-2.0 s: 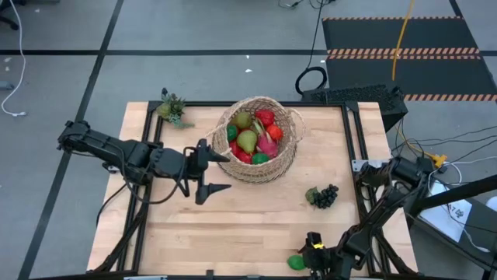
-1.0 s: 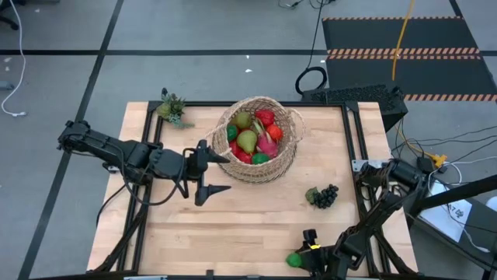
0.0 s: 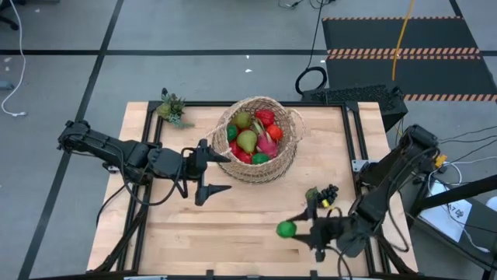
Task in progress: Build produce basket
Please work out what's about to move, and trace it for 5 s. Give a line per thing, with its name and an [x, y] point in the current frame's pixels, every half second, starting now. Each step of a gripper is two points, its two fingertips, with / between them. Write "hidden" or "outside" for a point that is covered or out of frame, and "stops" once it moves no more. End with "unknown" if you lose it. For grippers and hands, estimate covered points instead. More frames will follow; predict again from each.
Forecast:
green lime: [286, 229] [294, 198] [295, 191] stops
robot's right gripper: [289, 237]/[287, 223] [294, 205]/[296, 191] [295, 197]/[298, 184] stops

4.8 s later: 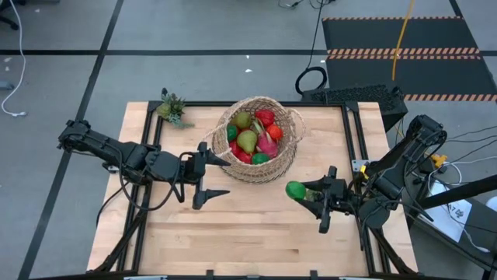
green lime: [295, 191] [295, 191] [295, 191] [292, 190] [280, 188] [272, 184] [270, 181] [271, 178] [271, 175] [272, 173] [272, 170]
robot's left gripper: [231, 165]/[230, 191] [231, 165]/[230, 191] [231, 165]/[230, 191] [236, 166]/[235, 193] [256, 172]/[255, 200] [264, 171]/[262, 198] [270, 165]/[271, 191] [272, 166]/[274, 185] [273, 167]/[274, 183] [272, 166]/[273, 182] [273, 163]/[274, 179]
robot's right gripper: [295, 198]/[298, 185] [295, 198]/[298, 185] [295, 198]/[298, 184] [294, 198]/[296, 183] [279, 195]/[283, 182] [270, 189]/[274, 176] [270, 186]/[274, 174] [271, 183]/[276, 171] [271, 182]/[276, 170] [271, 182]/[277, 169] [277, 184]/[286, 167]

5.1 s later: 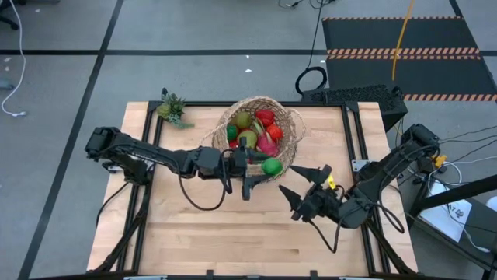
green lime: [272, 166] [268, 129] [264, 113] [262, 122] [262, 128] stops
robot's left gripper: [273, 159]/[274, 175] [266, 119]/[273, 133] [264, 108]/[270, 119] [263, 111]/[270, 122] [255, 109]/[264, 124] [240, 131]/[245, 144] [234, 139]/[238, 151] stops
robot's right gripper: [279, 185]/[289, 167] [292, 184]/[306, 167] [292, 184]/[306, 167] [292, 184]/[306, 167] [291, 185]/[306, 167] [300, 212]/[313, 190] [294, 230]/[296, 209] [282, 227]/[284, 208] [294, 211]/[298, 192] [303, 205]/[306, 188] [310, 201]/[313, 189]

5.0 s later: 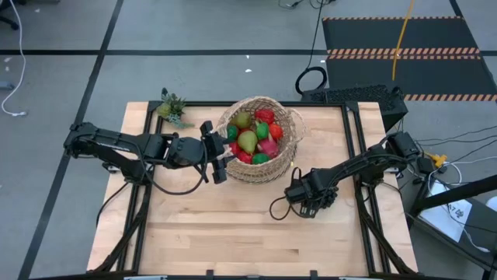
dark grape bunch with leaf: [323, 197] [323, 197] [324, 197] hidden hidden [296, 200] [293, 192] [290, 185] [288, 180] stops
robot's left gripper: [236, 141]/[240, 154] [236, 142]/[240, 154] [236, 142]/[240, 154] [237, 143]/[240, 155] [237, 146]/[240, 158] [238, 147]/[241, 160] [244, 157]/[245, 170] [257, 173]/[257, 188] [273, 173]/[274, 193] [278, 173]/[279, 188] [281, 176]/[281, 188]
robot's right gripper: [310, 201]/[313, 189] [308, 198]/[311, 189] [313, 199]/[316, 191] [312, 197]/[313, 197] [301, 201]/[301, 200] [289, 201]/[289, 200] [284, 193]/[284, 192] [287, 175]/[287, 173] [284, 173]/[285, 171] stops

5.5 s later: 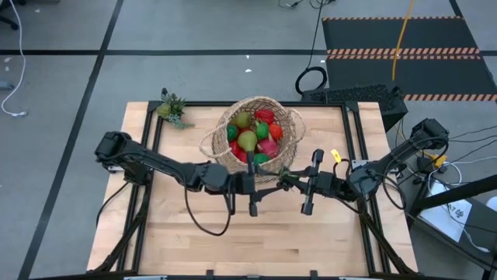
dark grape bunch with leaf: [286, 180] [286, 180] [286, 180] [285, 181] [282, 183] [274, 187] [261, 194] [247, 200] [243, 191] [240, 178] [237, 165]
robot's left gripper: [281, 176]/[281, 188] [280, 172]/[282, 183] [281, 172]/[282, 181] [281, 177]/[281, 178] [280, 178]/[280, 178] [272, 179]/[272, 179] [254, 179]/[254, 179] [244, 193]/[244, 193] [241, 194]/[241, 194] [241, 188]/[241, 189] [237, 166]/[237, 166]
robot's right gripper: [282, 174]/[282, 172] [282, 174]/[282, 173] [281, 176]/[282, 175] [281, 177]/[282, 174] [281, 182]/[284, 168] [290, 195]/[293, 170] [294, 207]/[295, 183] stops

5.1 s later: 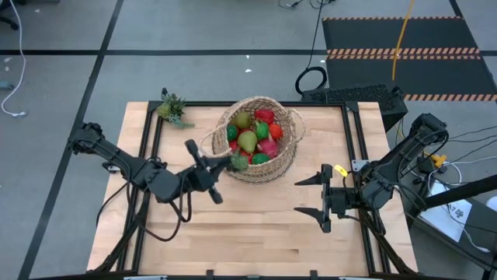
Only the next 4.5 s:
dark grape bunch with leaf: [237, 163] [222, 144] [219, 140] [220, 141] [238, 143] [256, 131] [264, 125] [269, 127] [262, 118] [263, 120]
robot's left gripper: [234, 159]/[234, 159] [217, 138]/[217, 138] [212, 135]/[212, 136] [212, 135]/[213, 136] [234, 145]/[234, 146] [252, 123]/[252, 123] [266, 114]/[266, 114] [270, 120]/[270, 120] [256, 114]/[256, 114] [261, 113]/[261, 113]

